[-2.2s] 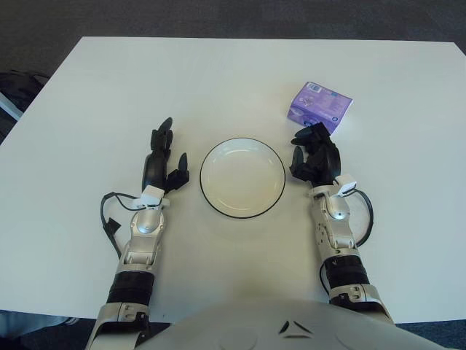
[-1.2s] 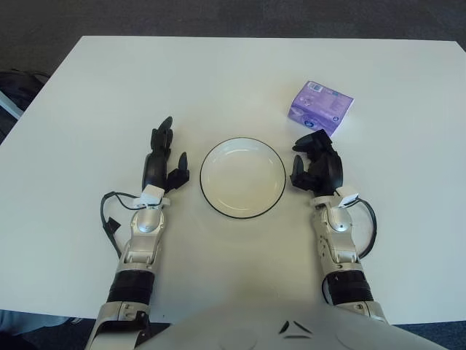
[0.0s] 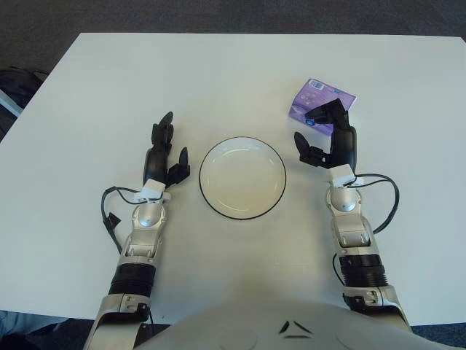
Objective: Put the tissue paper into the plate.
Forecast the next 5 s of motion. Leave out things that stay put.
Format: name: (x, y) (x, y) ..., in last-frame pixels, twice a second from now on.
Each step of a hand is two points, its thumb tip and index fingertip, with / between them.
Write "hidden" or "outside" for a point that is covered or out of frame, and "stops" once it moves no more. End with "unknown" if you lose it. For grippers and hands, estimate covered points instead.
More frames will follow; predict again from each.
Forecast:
left robot hand: (186, 147)/(172, 112) (186, 147)/(172, 112) (186, 145)/(172, 110) (186, 143)/(172, 108) (186, 143)/(172, 108) (186, 143)/(172, 108) (186, 142)/(172, 107) (186, 141)/(172, 107) (186, 140)/(172, 106) stops
right robot hand: (296, 133)/(305, 115) (299, 123)/(309, 105) (310, 101)/(322, 83) (318, 82)/(334, 64) (323, 70)/(344, 44) (321, 71)/(350, 32) (318, 84)/(352, 35) (319, 86)/(352, 33) (320, 79)/(352, 23) (322, 72)/(352, 13) (323, 73)/(352, 13)

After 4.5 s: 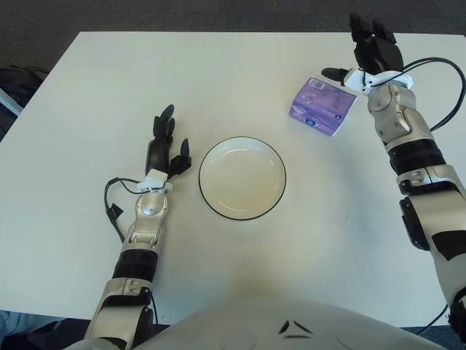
right robot hand: (322, 72)/(352, 13) (323, 73)/(352, 13) (323, 75)/(350, 14) (317, 84)/(338, 26) (309, 95)/(324, 41) (306, 102)/(319, 48) (304, 107)/(315, 54) (304, 107)/(315, 55) (305, 108)/(315, 57) (307, 109)/(318, 62) (308, 109)/(320, 64)

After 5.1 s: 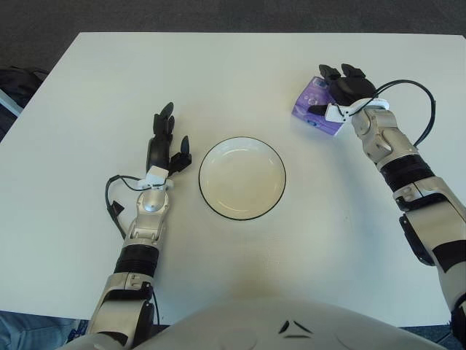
purple tissue pack: (324, 106) (324, 106) (324, 106) (323, 106) (322, 106) (320, 108) (318, 109) (318, 111) (319, 113) stops
right robot hand: (307, 109)/(320, 65) (307, 109)/(319, 66) (306, 111)/(317, 68) (305, 112)/(314, 70) (303, 113)/(311, 71) (301, 119)/(305, 74) (300, 129)/(299, 80) (301, 132)/(297, 86) (301, 134)/(295, 91) (301, 136)/(294, 95) (301, 137)/(294, 97)

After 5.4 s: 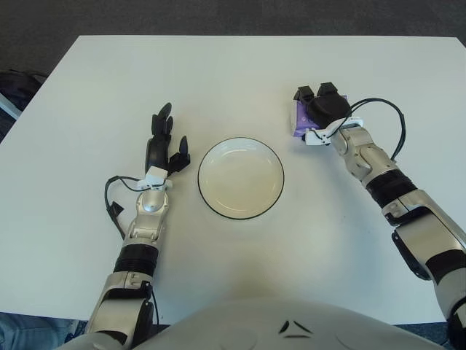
purple tissue pack: (320, 117) (318, 117) (313, 114) (307, 110) (303, 103) (300, 87) (283, 81) (267, 101) (260, 124) (260, 141) (261, 151)
left robot hand: (185, 136)/(170, 104) (184, 136)/(169, 104) (183, 136)/(169, 103) (183, 135)/(168, 103) (183, 135)/(168, 102) (182, 134)/(167, 102) (182, 134)/(167, 102) (182, 134)/(168, 102) (183, 133)/(168, 101) (182, 130)/(167, 98) (181, 126)/(165, 94)
right robot hand: (301, 138)/(294, 98) (298, 139)/(292, 98) (293, 136)/(288, 94) (287, 133)/(284, 89) (282, 127)/(281, 82) (280, 114)/(279, 63) (268, 112)/(261, 54) (261, 133)/(243, 76) (262, 155)/(233, 103) (266, 170)/(231, 122) (268, 178)/(231, 132)

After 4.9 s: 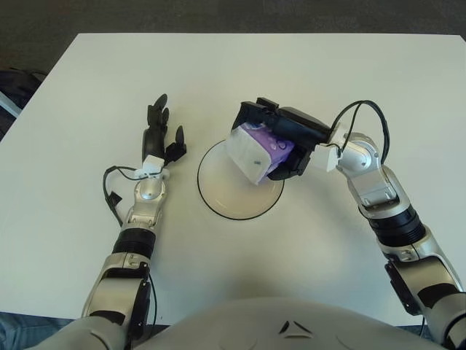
purple tissue pack: (261, 149) (261, 154) (259, 157) (256, 158) (254, 161) (251, 165) (246, 168) (240, 171) stops
right robot hand: (268, 176)/(232, 131) (268, 181)/(230, 136) (268, 184)/(228, 139) (267, 186)/(226, 141) (265, 189)/(223, 144) (263, 192)/(220, 147) (260, 196)/(215, 151) (254, 199)/(208, 154) (246, 200)/(206, 150) (244, 204)/(208, 151) (244, 205)/(209, 151)

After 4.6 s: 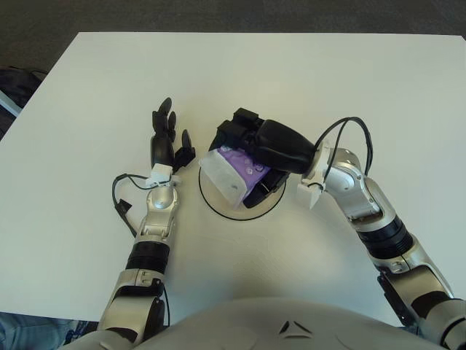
purple tissue pack: (237, 171) (236, 171) (236, 171) (235, 171) (235, 171) (234, 172) (234, 172) (234, 172) (232, 180) stops
left robot hand: (185, 130)/(170, 98) (185, 130)/(170, 98) (185, 130)/(170, 98) (185, 130)/(170, 98) (185, 130)/(170, 98) (185, 130)/(170, 98) (185, 130)/(169, 98) (185, 130)/(169, 98) (191, 132)/(178, 93) (191, 132)/(181, 91) (191, 131)/(184, 87)
right robot hand: (244, 205)/(209, 151) (244, 205)/(209, 151) (244, 206)/(209, 151) (243, 206)/(208, 151) (243, 206)/(208, 151) (242, 207)/(207, 152) (242, 207)/(206, 152) (242, 207)/(206, 152) (256, 195)/(201, 136) (263, 193)/(200, 131) (263, 195)/(199, 132)

